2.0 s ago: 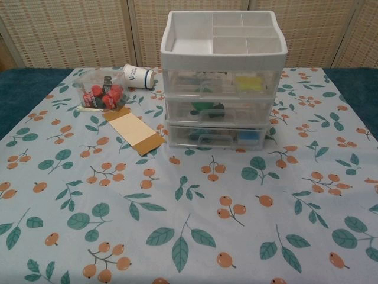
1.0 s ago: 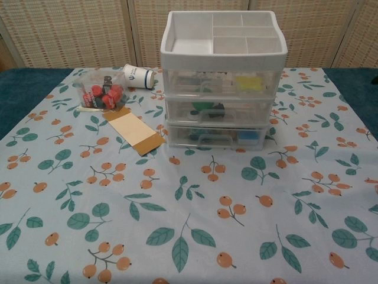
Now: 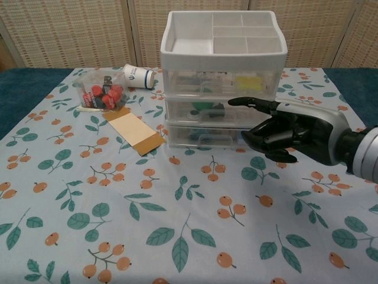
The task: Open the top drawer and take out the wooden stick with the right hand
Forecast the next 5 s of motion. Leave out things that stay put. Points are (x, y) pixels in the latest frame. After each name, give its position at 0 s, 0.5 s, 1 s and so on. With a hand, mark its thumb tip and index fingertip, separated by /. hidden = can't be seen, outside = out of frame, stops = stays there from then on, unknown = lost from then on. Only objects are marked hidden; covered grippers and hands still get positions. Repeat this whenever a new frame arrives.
clear plastic drawer: (221, 82) (221, 82) (221, 82) (221, 82) (220, 82) (219, 84) (220, 89) (221, 91) (221, 91) (221, 91) (223, 93)
right robot hand: (242, 133)/(229, 102) (229, 121)/(219, 93) (219, 117)/(210, 90) (213, 116)/(204, 91) (212, 114)/(201, 93) (213, 117)/(198, 99) (218, 129)/(199, 110) (232, 134)/(208, 113) (268, 92)/(242, 68) (278, 103)/(254, 82) (281, 110)/(255, 93)

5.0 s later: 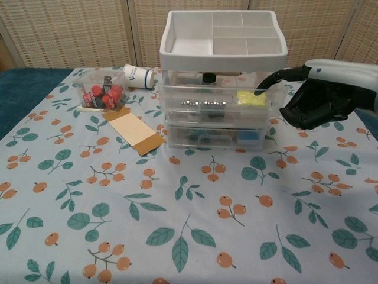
clear plastic drawer: (223, 93) (226, 106) (227, 113) stops
wooden stick: (220, 73) (223, 82) (226, 110) (226, 111) (226, 111) (226, 111) (226, 111) (226, 110) (226, 110) (226, 105) (241, 77)
right robot hand: (281, 110)/(255, 93) (292, 127)/(262, 109) (306, 129)/(271, 111) (296, 73)/(256, 52) (249, 80)/(224, 61) (229, 91)/(214, 77) (232, 108)/(220, 95) (231, 115)/(221, 103) (229, 115)/(221, 105) (228, 110)/(223, 101) (244, 82)/(239, 73)

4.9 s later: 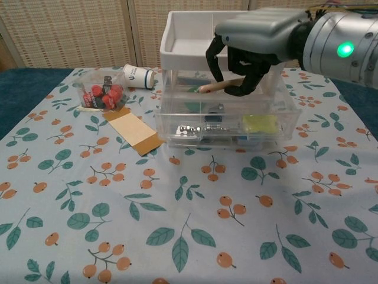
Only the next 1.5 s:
wooden stick: (223, 85) (317, 46) (370, 111) (307, 159)
right robot hand: (225, 90)/(220, 81) (318, 53)/(315, 40) (377, 119)/(371, 107) (318, 156)/(305, 149)

